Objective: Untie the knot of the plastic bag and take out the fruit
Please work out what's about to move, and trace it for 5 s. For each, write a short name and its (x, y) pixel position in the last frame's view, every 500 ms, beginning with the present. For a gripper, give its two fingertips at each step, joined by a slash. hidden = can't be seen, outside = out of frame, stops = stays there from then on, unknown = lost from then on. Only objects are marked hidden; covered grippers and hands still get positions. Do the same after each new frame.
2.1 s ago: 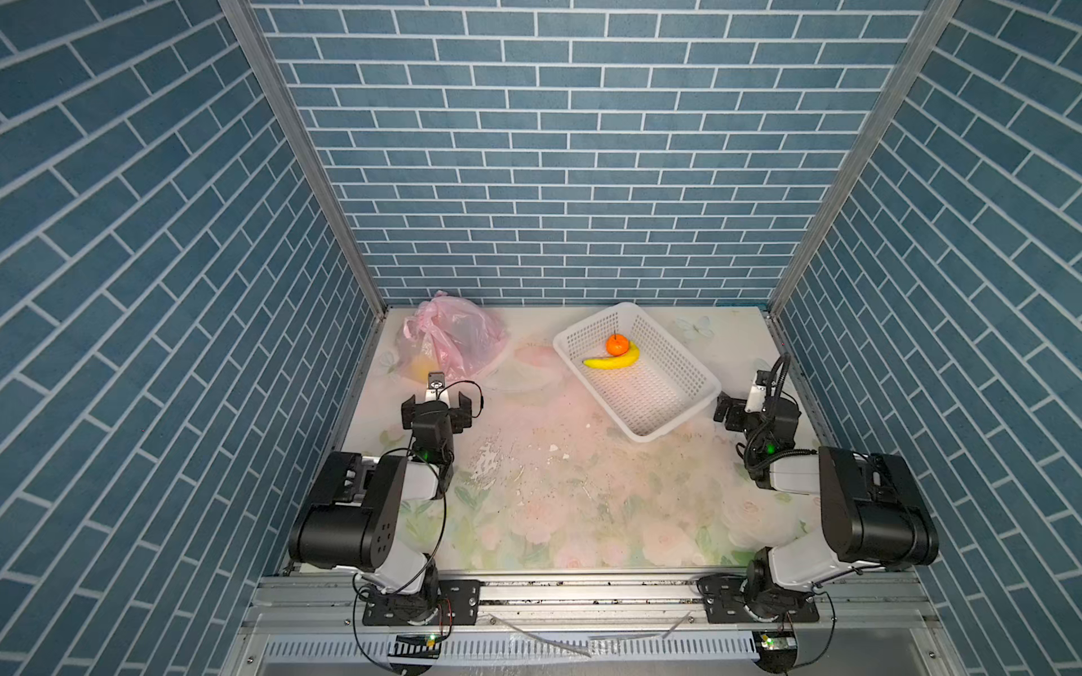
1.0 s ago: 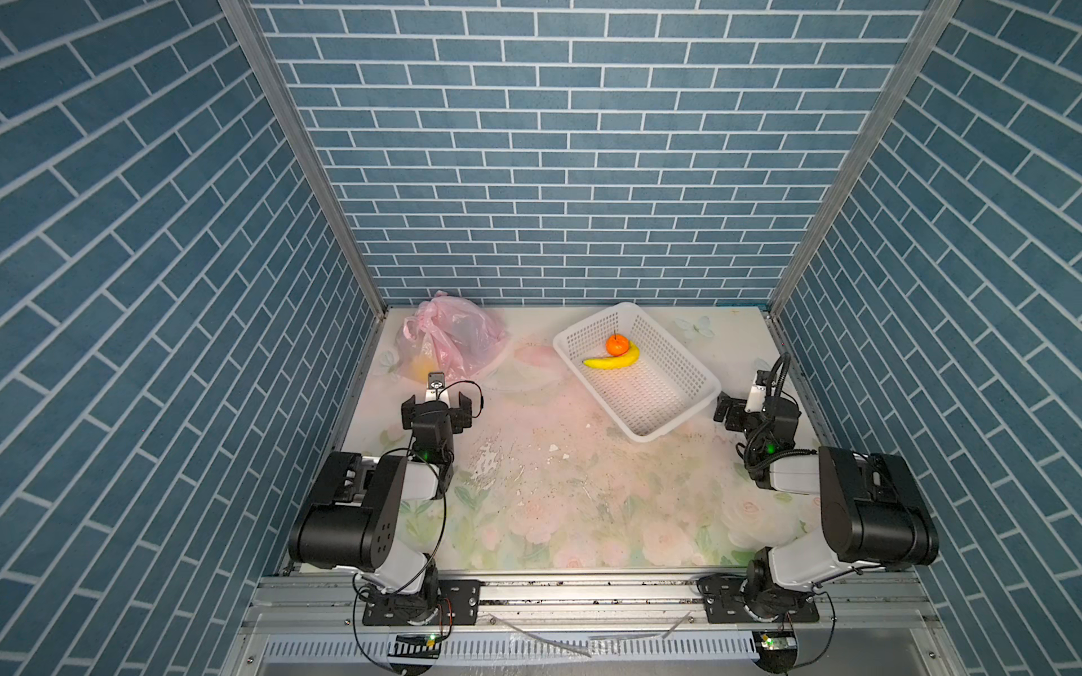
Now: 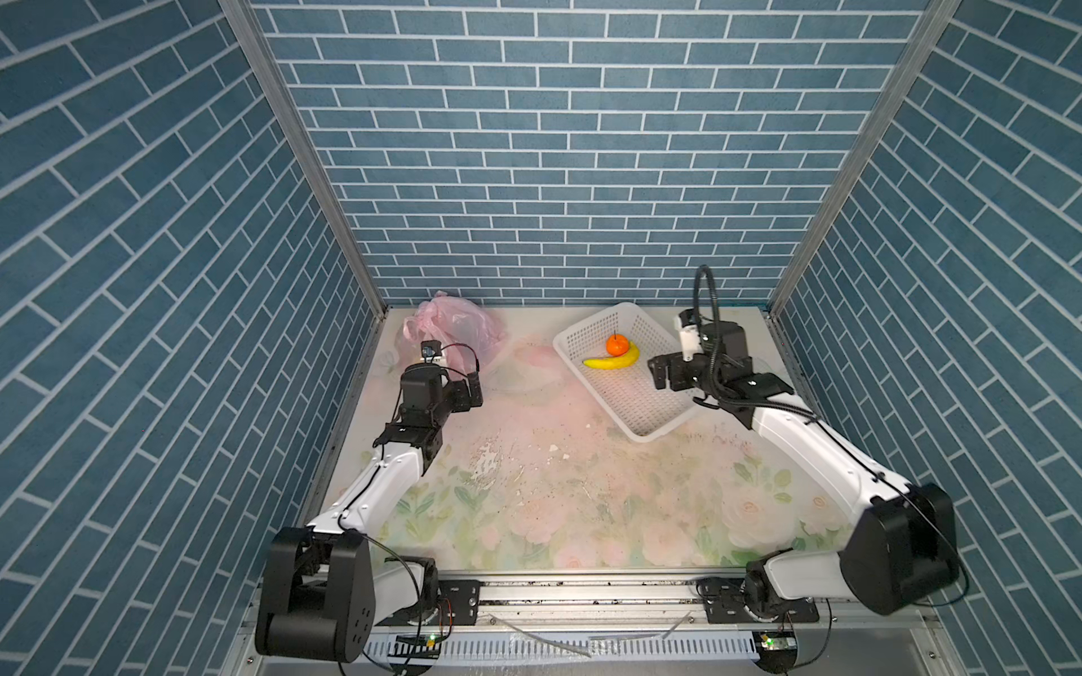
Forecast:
white plastic basket: (636, 370) (636, 370) (642, 368) (681, 361) (718, 355) (730, 350) stops
orange fruit: (617, 345) hidden hidden (668, 334) hidden hidden hidden hidden hidden hidden hidden
pink plastic bag of fruit: (451, 340) (451, 340) (451, 340) (451, 340) (451, 340) (451, 340) (451, 340) (451, 340) (452, 340) (456, 345) (470, 360)
robot's left gripper: (435, 379)/(477, 375) (463, 390)/(502, 385) (466, 392)/(505, 387) (467, 394)/(506, 389) (469, 390)/(507, 385) (470, 381)/(508, 377) (434, 322)/(478, 312) (403, 294)/(443, 282) (417, 313)/(443, 307) (441, 326)/(441, 326) (469, 340)/(470, 339)
robot's right gripper: (648, 363)/(688, 356) (577, 386)/(604, 373) (591, 397)/(604, 391) (632, 376)/(638, 375) (672, 365)/(678, 363) (672, 359)/(683, 357) (660, 351)/(689, 345) (640, 355)/(670, 348) stops

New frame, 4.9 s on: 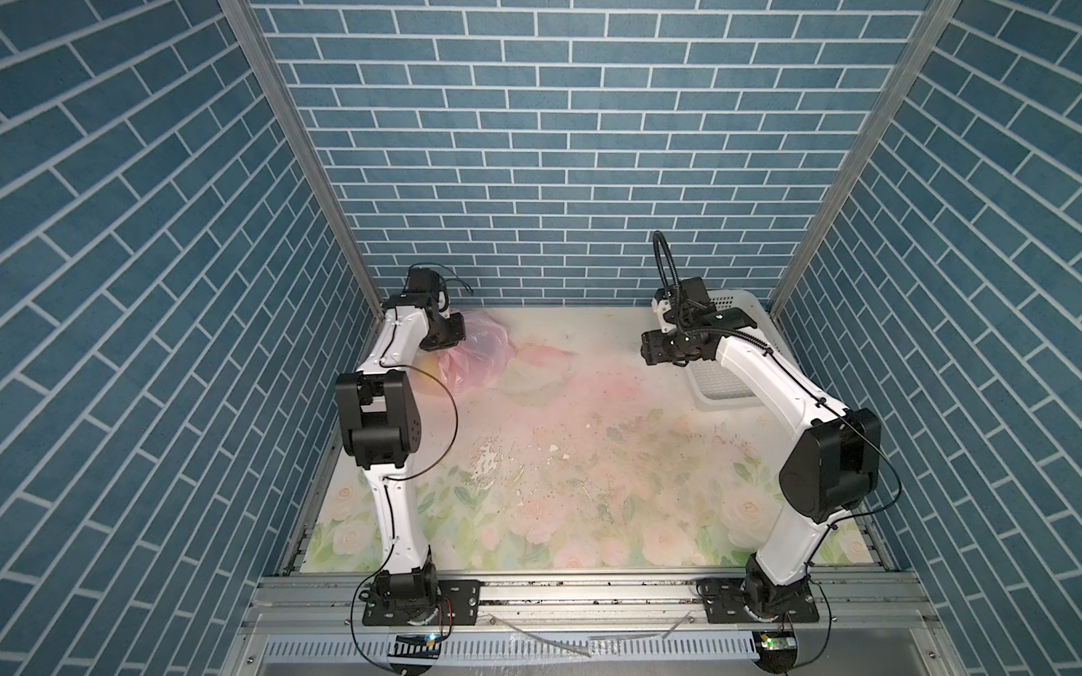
pink plastic bag of fruit: (460, 353) (509, 388) (560, 421) (571, 429) (573, 431) (573, 431) (573, 431) (573, 431) (575, 430) (582, 425) (585, 423)
robot's left gripper: (458, 340)/(459, 340) (528, 368)/(529, 368) (589, 410)/(590, 410) (567, 399)/(596, 405) (547, 423)/(579, 429) (567, 423)/(577, 425) (569, 424)/(573, 425) (567, 425)/(567, 425) (556, 417)/(556, 417) (529, 414)/(530, 414) (500, 421)/(501, 420)
robot's right gripper: (642, 353)/(669, 349) (644, 355)/(671, 351) (644, 360)/(671, 356) (612, 374)/(639, 363) (590, 388)/(610, 368) (588, 390)/(606, 369) (576, 396)/(592, 374) (577, 390)/(580, 386) (593, 392)/(593, 391) (634, 386)/(634, 386) (666, 388)/(667, 388)

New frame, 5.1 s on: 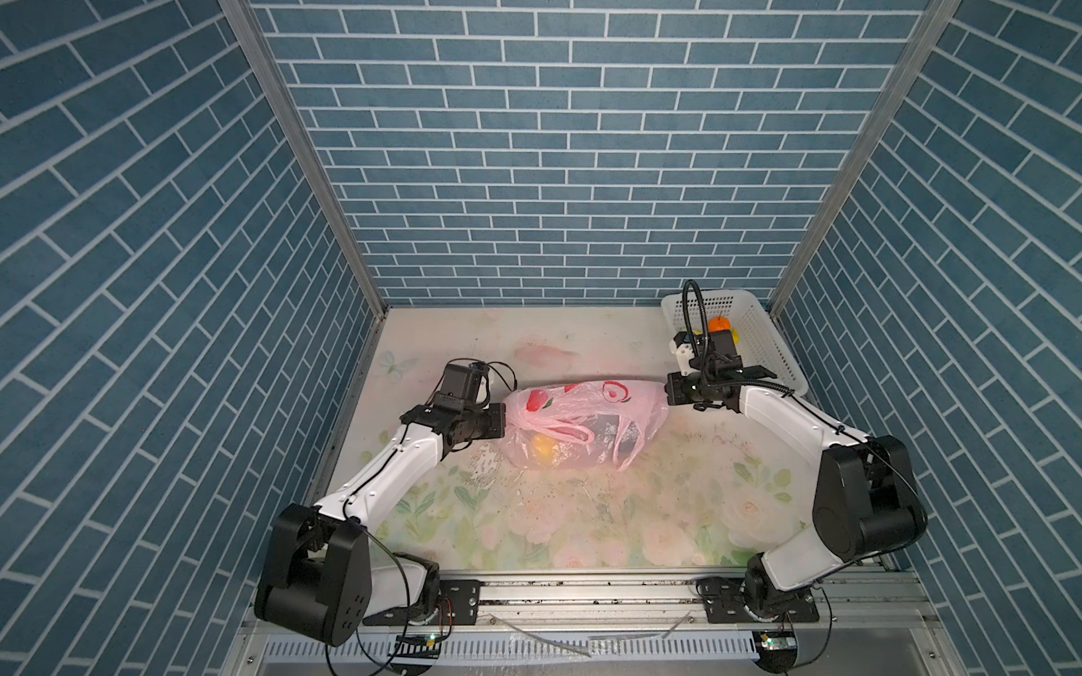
pink plastic bag of fruit: (585, 422) (585, 419) (585, 416) (585, 415) (585, 414) (585, 412) (586, 406) (587, 401) (586, 396) stops
robot's left gripper: (501, 420)/(501, 420) (511, 399)/(512, 399) (515, 393)/(516, 393) (514, 398)/(515, 398) (499, 383)/(534, 386) (551, 362)/(588, 377) (532, 357)/(572, 369) (507, 371)/(517, 373) (518, 364)/(520, 364) (526, 350)/(566, 365) (518, 333)/(558, 349)
robot's right gripper: (667, 389)/(668, 389) (645, 385)/(669, 378) (596, 393)/(620, 374) (610, 381)/(628, 367) (616, 369)/(617, 369) (611, 352)/(612, 352) (613, 350)/(614, 349) (632, 341)/(632, 340) (646, 333)/(647, 333) (634, 333)/(635, 332) (629, 333)/(629, 333)

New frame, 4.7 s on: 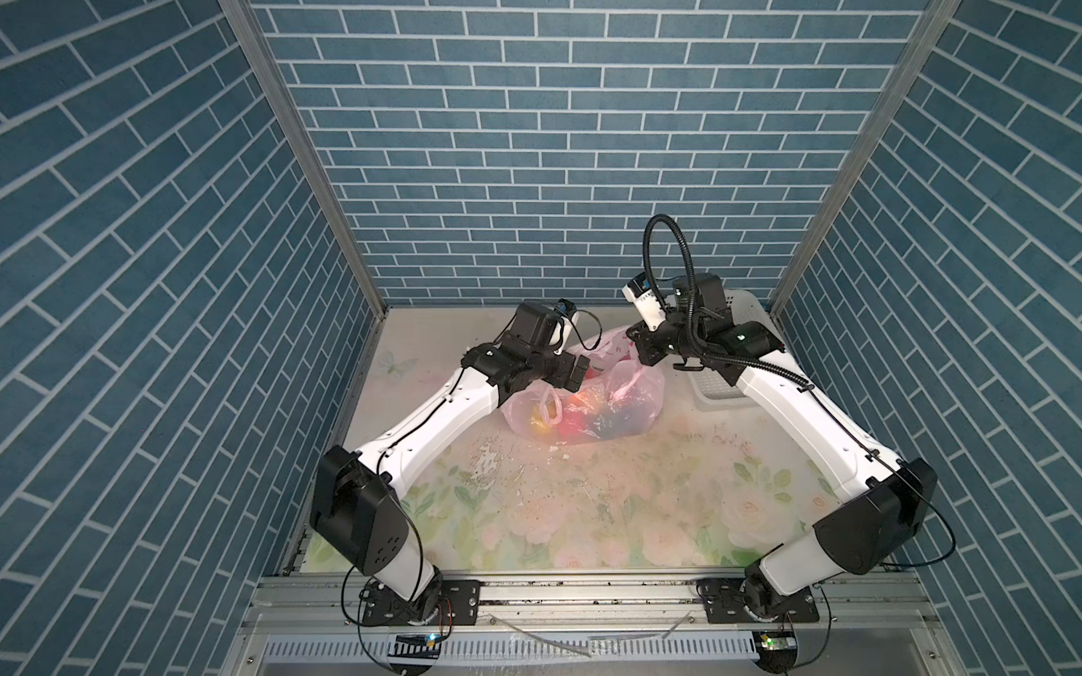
robot's left gripper: (546, 347)/(586, 366) (499, 336)/(536, 349) (503, 348)/(505, 348) (500, 352)/(537, 362) (501, 352)/(540, 362) (483, 351)/(498, 355) (486, 334)/(527, 347) (506, 325)/(518, 330) (522, 335)/(523, 335) (533, 361)/(534, 361) (535, 355)/(535, 355)
robot's right gripper: (628, 332)/(629, 332) (632, 336)/(633, 335) (633, 338)/(634, 337) (644, 341)/(645, 340) (641, 341)/(642, 341) (644, 339)/(645, 339) (642, 340)/(643, 339) (641, 341)/(642, 341) (649, 334)/(650, 334) (631, 327)/(649, 317) (599, 353)/(616, 337)

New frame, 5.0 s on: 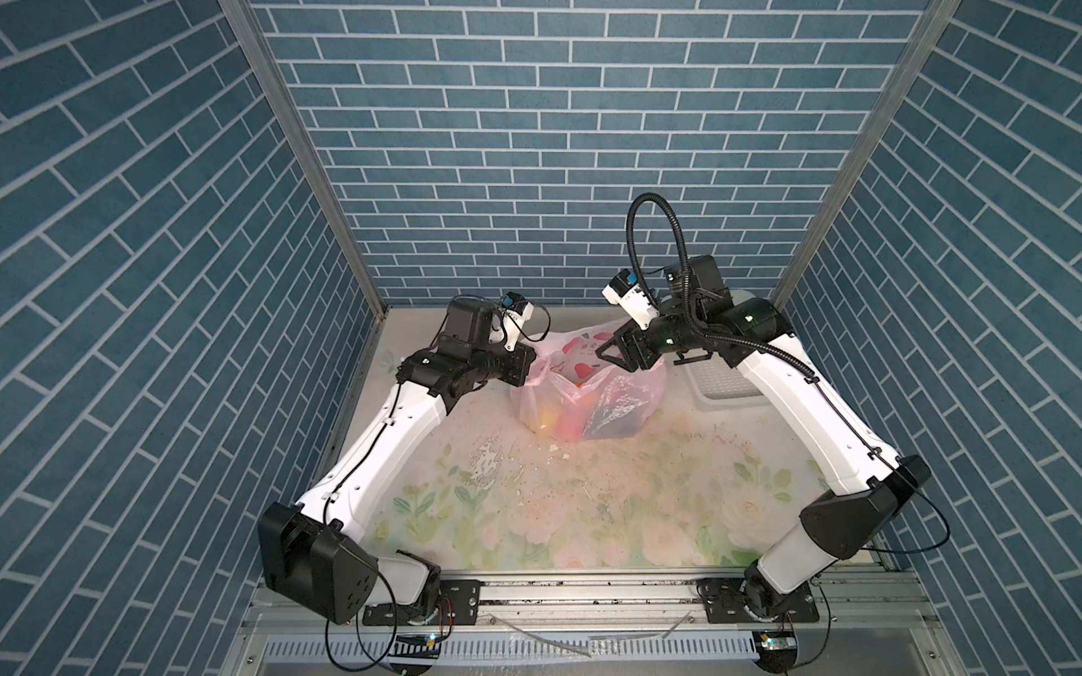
robot's left gripper: (535, 355)/(535, 355) (536, 359)/(536, 359) (537, 359)/(538, 359) (527, 355)/(528, 355) (503, 355)/(542, 356) (495, 343)/(538, 344) (517, 346)/(561, 362) (495, 357)/(537, 378) (480, 374)/(513, 383) (507, 381)/(508, 381) (525, 371)/(526, 371)
robot's right gripper: (599, 353)/(616, 337) (570, 389)/(585, 375) (553, 396)/(563, 386) (560, 451)/(565, 440) (565, 451)/(572, 436) (574, 430)/(582, 415) (586, 407)/(597, 392) (588, 404)/(599, 390) (587, 402)/(599, 387) (580, 385)/(593, 371) (562, 384)/(580, 375)

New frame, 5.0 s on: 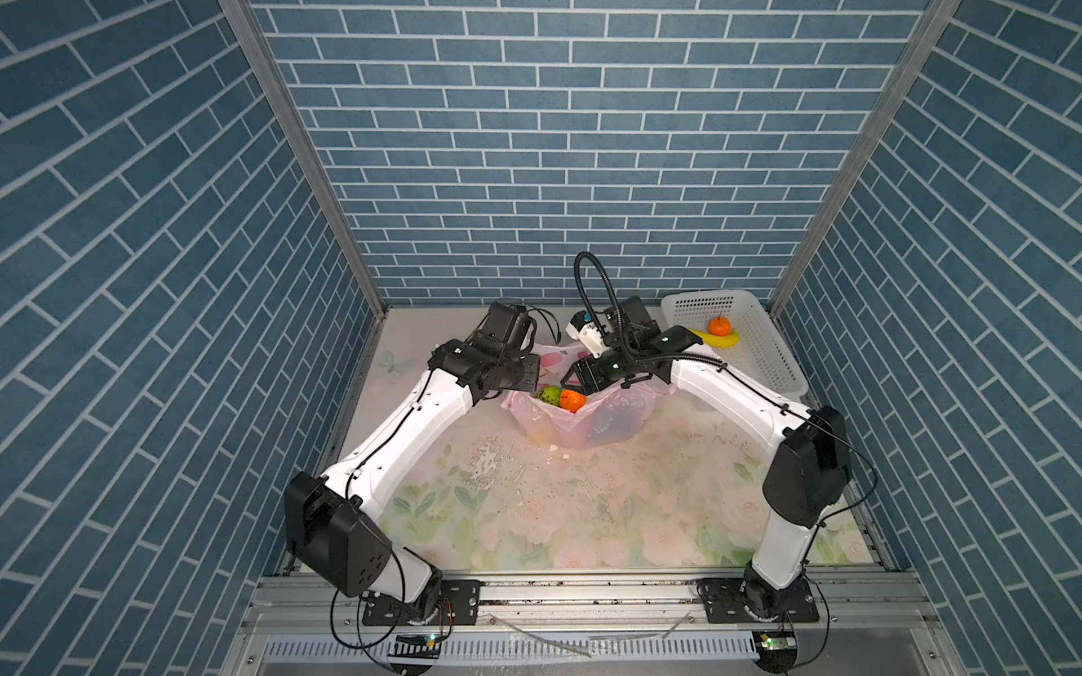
pink plastic bag of fruit: (585, 395) (584, 381) (583, 371) (582, 372) (583, 377) (583, 381) (583, 394) (585, 404) stops
robot's left gripper: (525, 371)/(526, 371) (536, 381)/(536, 381) (540, 372)/(541, 372) (548, 370)/(549, 370) (548, 377)/(550, 377) (550, 378)/(553, 378) (533, 382)/(542, 381) (533, 376)/(535, 376) (525, 376)/(551, 372) (535, 393)/(536, 393) (539, 392)/(539, 392)
robot's right gripper: (562, 384)/(580, 375) (586, 332)/(614, 325) (591, 352)/(619, 343) (582, 388)/(608, 375) (584, 427)/(607, 412) (560, 398)/(583, 385) (559, 450)/(575, 437) (567, 471)/(583, 456) (570, 474)/(586, 458) (571, 468)/(588, 453) (557, 388)/(576, 380)

